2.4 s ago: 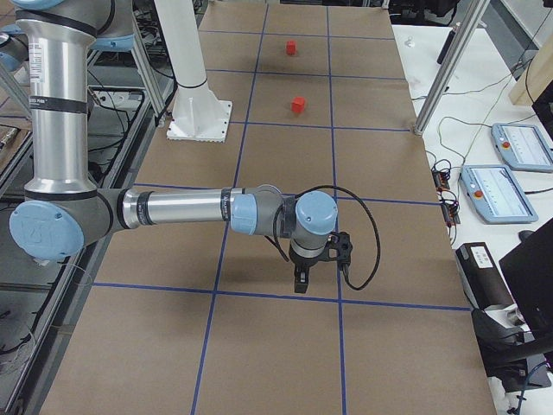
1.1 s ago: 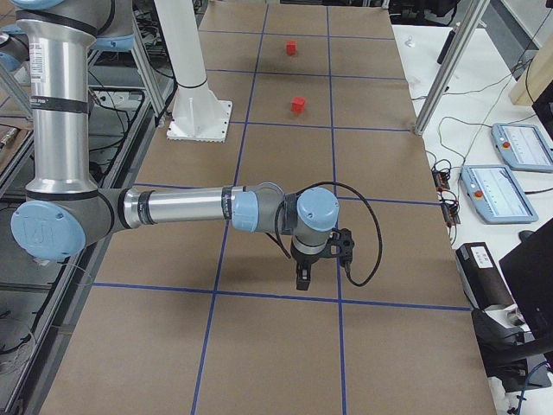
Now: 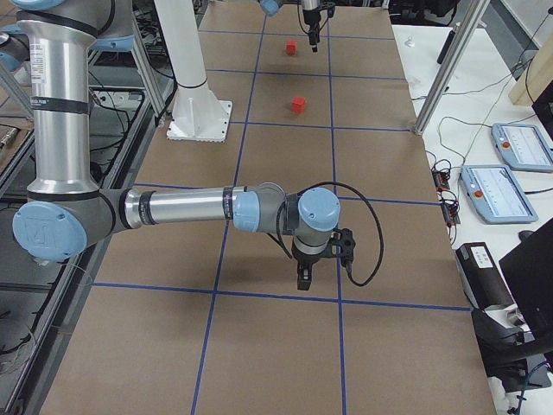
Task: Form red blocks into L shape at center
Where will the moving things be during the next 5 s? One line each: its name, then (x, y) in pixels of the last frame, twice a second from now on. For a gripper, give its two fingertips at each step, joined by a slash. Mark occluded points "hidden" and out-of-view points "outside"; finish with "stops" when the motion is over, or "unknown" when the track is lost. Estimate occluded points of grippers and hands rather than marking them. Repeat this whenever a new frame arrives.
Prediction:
red cube block: (298, 105) (298, 105) (298, 105) (298, 105) (298, 105) (298, 105) (298, 105) (299, 104) (302, 109) (306, 115) (309, 120)
robot's left gripper: (320, 39)/(317, 48) (307, 67)/(302, 77) (304, 83)/(299, 94) (303, 89)/(298, 100) (302, 93)/(297, 105) (301, 99)/(297, 110) (301, 101)/(297, 110) (301, 101)/(299, 108) (305, 109)/(303, 117) (309, 115)/(308, 123) (311, 116)/(310, 123)

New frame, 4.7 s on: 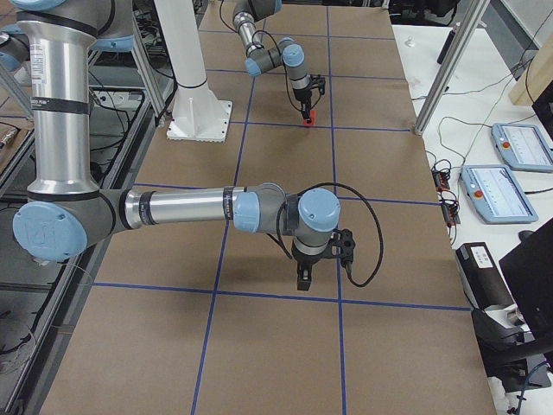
red cube block: hidden hidden hidden hidden hidden (310, 242) (310, 242) (310, 242) (310, 242) (319, 224) (329, 204)
robot's left gripper: (310, 115)/(309, 123) (311, 117)/(311, 124) (312, 115)/(312, 125) (319, 103)/(319, 114) (330, 70)/(332, 79) (342, 38)/(343, 47) (345, 23)/(343, 32) stops
robot's right gripper: (302, 253)/(301, 283) (302, 253)/(301, 284) (302, 254)/(300, 284) (308, 240)/(309, 271) (320, 231)/(326, 259) (309, 229)/(321, 253) (303, 228)/(317, 249) (304, 229)/(319, 249) (303, 229)/(317, 248) (304, 231)/(316, 247) (319, 215)/(327, 226)

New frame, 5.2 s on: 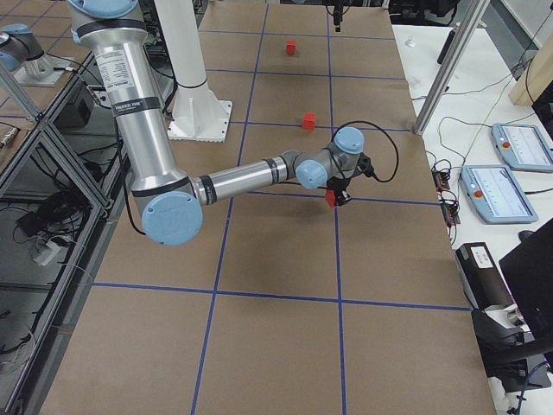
red cube block: (333, 198) (317, 162) (301, 126) (294, 109) (295, 113) (297, 115) (299, 118) stops
robot's right gripper: (328, 198)/(335, 210) (322, 145)/(327, 156) (300, 112)/(301, 121) (289, 103)/(289, 112) (293, 108)/(293, 116) (295, 112)/(294, 120) (298, 114)/(297, 122) (299, 115)/(298, 123) (299, 115)/(299, 123) (300, 112)/(300, 125) (308, 108)/(307, 122)

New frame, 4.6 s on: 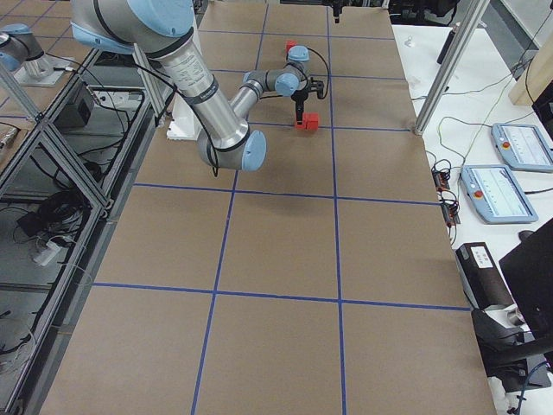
red cube block: (291, 48) (291, 48) (291, 48) (291, 48) (291, 48) (291, 48) (291, 48) (291, 48) (293, 49) (302, 59) (311, 69)
robot's left gripper: (340, 13)/(337, 22) (335, 15)/(332, 23) (323, 21)/(323, 28) (309, 32)/(309, 40) (300, 34)/(300, 43) (296, 38)/(295, 46) (293, 41)/(292, 49) (292, 42)/(292, 50) (293, 45)/(292, 50) (305, 45)/(305, 51) (314, 60)/(319, 65)
robot's right gripper: (300, 111)/(300, 124) (311, 107)/(310, 121) (327, 118)/(327, 134) (336, 145)/(340, 162) (336, 154)/(341, 171) (336, 155)/(341, 173) (336, 155)/(340, 173) (336, 155)/(340, 173) (336, 156)/(340, 174) (335, 156)/(340, 174) (334, 163)/(340, 181)

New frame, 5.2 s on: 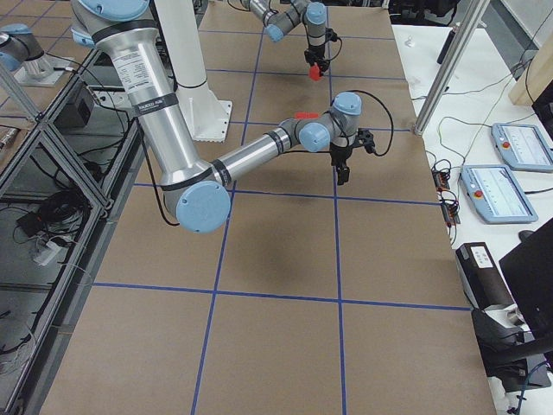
red cube block: (314, 73) (316, 83) (317, 94) (317, 101) (316, 103) (315, 106) (314, 109) stops
robot's left gripper: (313, 68)/(320, 73) (320, 86)/(330, 88) (319, 96)/(329, 98) (311, 100)/(321, 102) (311, 102)/(322, 104) (311, 104)/(322, 107) (308, 108)/(319, 111) stops

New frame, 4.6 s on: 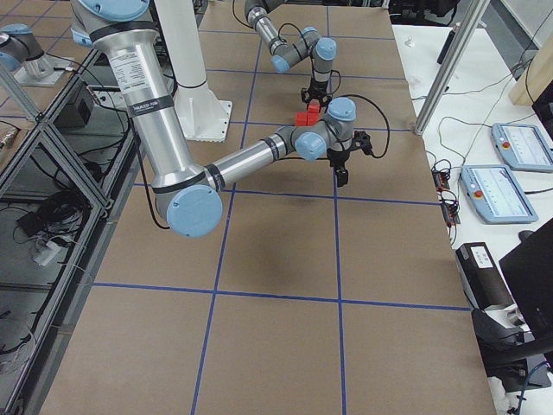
robot's left gripper: (308, 109)/(318, 112) (308, 110)/(318, 112) (304, 109)/(321, 112) (307, 104)/(325, 108) (311, 80)/(329, 85) (313, 49)/(324, 58) (316, 20)/(320, 30) outside/(318, 5) outside outside/(310, 1) outside/(312, 1)
robot's right gripper: (333, 167)/(340, 186) (333, 167)/(340, 186) (333, 167)/(340, 185) (334, 166)/(341, 184) (341, 168)/(347, 189) (346, 204)/(353, 228) (339, 238)/(345, 266) (327, 253)/(332, 282) (324, 251)/(326, 280) (319, 247)/(319, 277) (317, 247)/(317, 277)

